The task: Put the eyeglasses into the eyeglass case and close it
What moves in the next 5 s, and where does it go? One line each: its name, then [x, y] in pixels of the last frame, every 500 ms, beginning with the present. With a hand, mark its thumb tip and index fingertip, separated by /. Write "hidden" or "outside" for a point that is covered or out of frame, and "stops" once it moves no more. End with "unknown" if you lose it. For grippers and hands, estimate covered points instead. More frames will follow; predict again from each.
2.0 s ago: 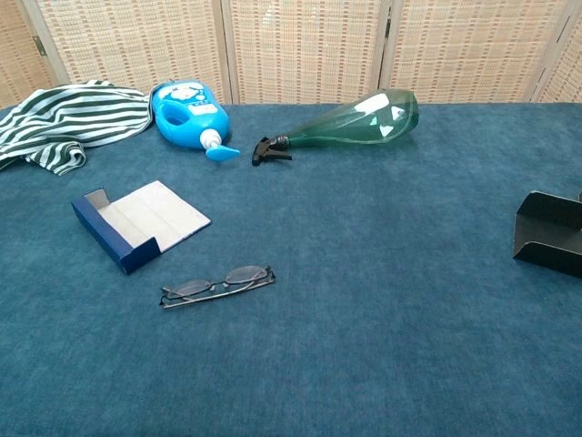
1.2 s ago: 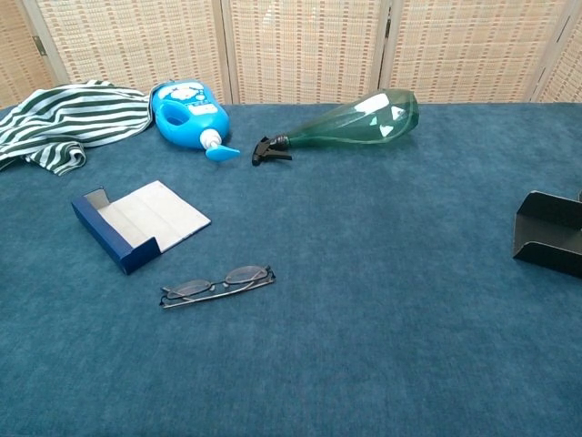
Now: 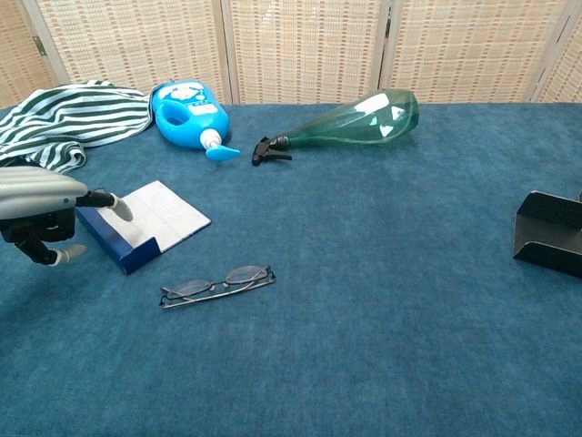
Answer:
blue eyeglass case: [139, 225] [96, 245] [66, 250] [66, 250] [84, 271] [87, 283] [87, 285] [91, 277] [117, 253] [140, 238] [142, 237]
silver robot hand: [85, 248]/[130, 219] [34, 264]/[62, 256] [3, 233]/[47, 210] [0, 228]/[26, 198] [66, 235]/[97, 217] [70, 232]/[118, 192] [50, 271]/[110, 207] [57, 256]/[108, 200] [114, 213]/[152, 167] [155, 188]/[177, 144] [158, 210]/[196, 162]

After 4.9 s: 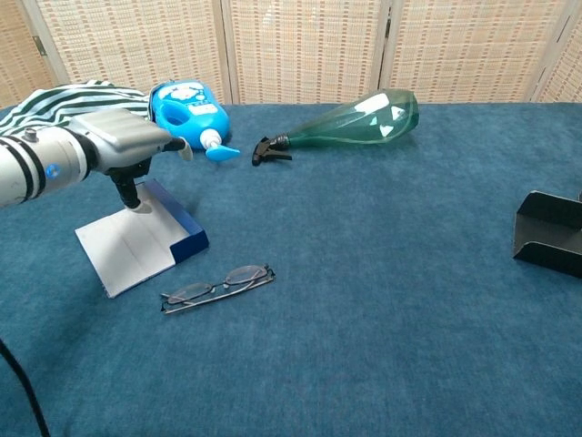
blue eyeglass case: [140, 238] [148, 234] [154, 228] stops
thin-framed eyeglasses: [218, 289] [218, 289] [218, 289] [218, 289] [218, 289] [218, 289] [211, 281] stops
silver robot hand: [151, 208]/[190, 160] [187, 216]/[219, 171] [195, 199]/[218, 159] [190, 196]/[218, 153] [206, 254]/[248, 205] [217, 307]/[264, 254] [183, 291]/[226, 244] [164, 295]/[202, 250] [192, 288]/[216, 261] [206, 285]/[219, 269] [206, 289]/[208, 277]

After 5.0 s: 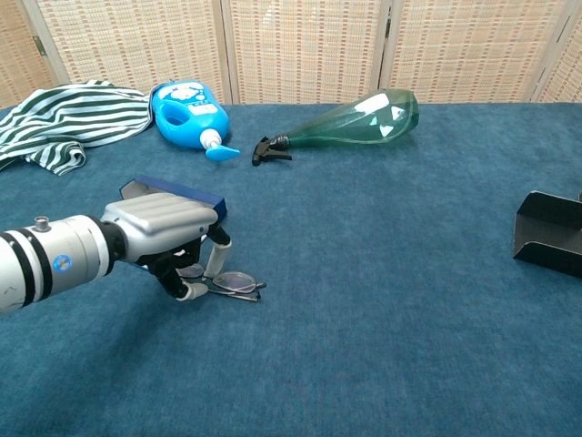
thin-framed eyeglasses: [209, 280] [209, 285] [207, 286] [171, 250] [134, 218] [143, 215] [151, 213] [156, 219] [156, 219] [158, 219] [165, 218]
silver robot hand: [206, 289]/[208, 277] [210, 288]/[206, 281] [211, 285]/[206, 280] [176, 247]/[171, 241] [141, 216]/[136, 210] [150, 212]/[145, 206] [156, 210]/[151, 205] [147, 217]/[164, 191] [111, 211]/[142, 146] [115, 213]/[149, 148] [127, 211]/[160, 147]

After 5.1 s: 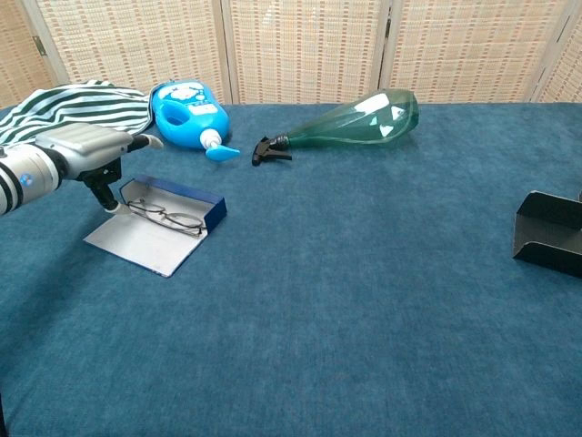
thin-framed eyeglasses: [166, 218] [166, 218] [167, 215] [171, 207] [174, 204] [174, 204] [174, 204] [174, 204] [174, 204] [176, 202] [178, 197]
silver robot hand: [130, 210]/[163, 147] [147, 223]/[180, 156] [166, 214]/[196, 150] [174, 206]/[199, 144] [172, 203]/[196, 140] [155, 205]/[187, 136] [136, 235]/[184, 152] [149, 262]/[200, 182] [153, 269]/[202, 193] [156, 271]/[202, 195] [160, 263]/[201, 186]

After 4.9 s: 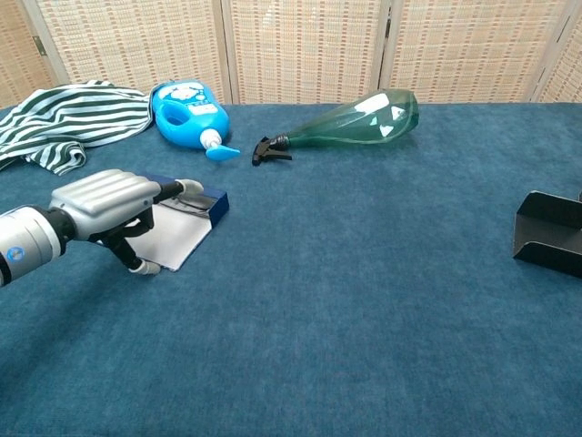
blue eyeglass case: [161, 219] [166, 202] [169, 191] [172, 187] [173, 182] [149, 195] [85, 232] [85, 213] [87, 200] [90, 204] [91, 205]
thin-framed eyeglasses: [177, 199] [180, 188] [179, 186] [181, 182] [181, 178] [158, 197] [94, 233] hidden hidden hidden hidden
silver robot hand: [159, 269]/[202, 191] [166, 240]/[197, 164] [170, 204]/[188, 154] [163, 198]/[167, 174] [157, 198]/[150, 191] [127, 209]/[121, 201] [56, 237]/[49, 229] [73, 206]/[67, 198] [83, 185]/[84, 171] [79, 192]/[107, 155] [85, 202]/[117, 167]

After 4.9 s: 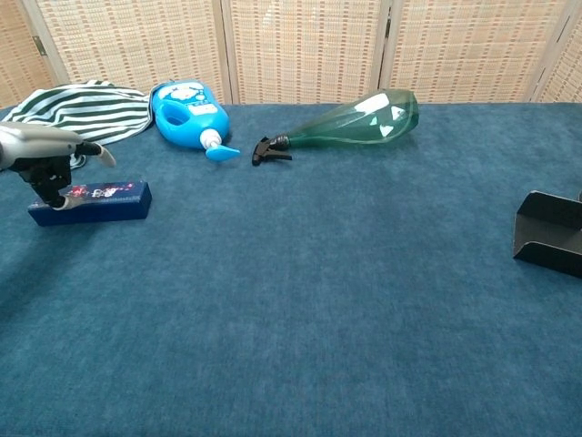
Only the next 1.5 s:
silver robot hand: [83, 200]/[115, 166] [95, 211]/[127, 172] [102, 213]/[139, 150] [0, 168]/[19, 99]

